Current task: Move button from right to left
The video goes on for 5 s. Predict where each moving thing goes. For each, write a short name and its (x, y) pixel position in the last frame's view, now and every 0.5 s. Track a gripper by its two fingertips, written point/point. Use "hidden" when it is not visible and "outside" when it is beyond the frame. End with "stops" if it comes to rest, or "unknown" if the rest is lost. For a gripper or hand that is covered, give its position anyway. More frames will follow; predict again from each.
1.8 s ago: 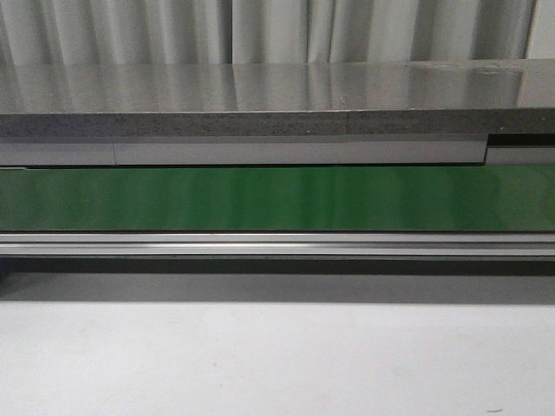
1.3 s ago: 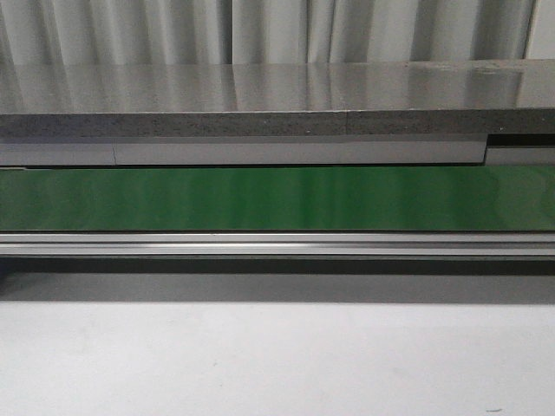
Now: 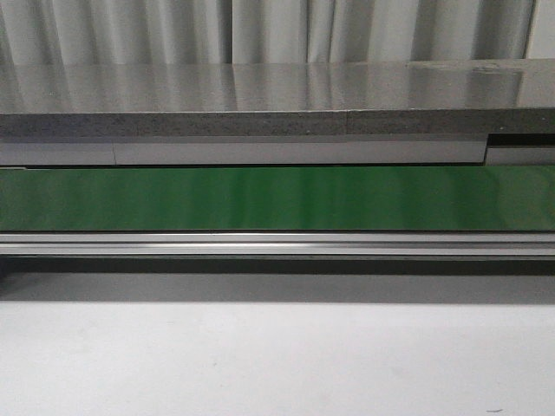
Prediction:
black push button with orange cap: hidden hidden hidden (543, 176) (520, 184) (485, 185) (442, 185) (400, 186) (359, 186) (318, 186) (279, 186)

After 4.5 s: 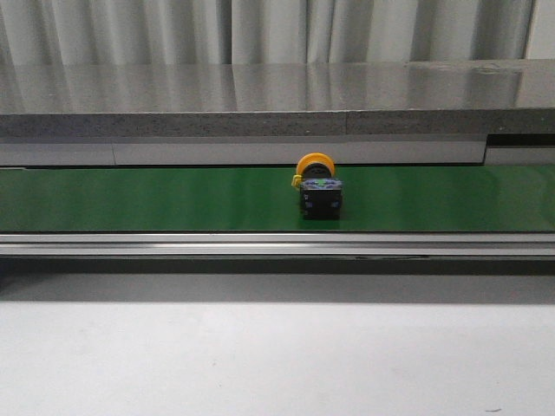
black push button with orange cap: (318, 186) (279, 186) (240, 186) (204, 186) (165, 186) (126, 187) (101, 186) hidden hidden hidden hidden
black robot gripper: outside outside outside outside (16, 119)/(110, 107) (77, 176)/(166, 172) (76, 206)/(140, 206) outside outside outside outside

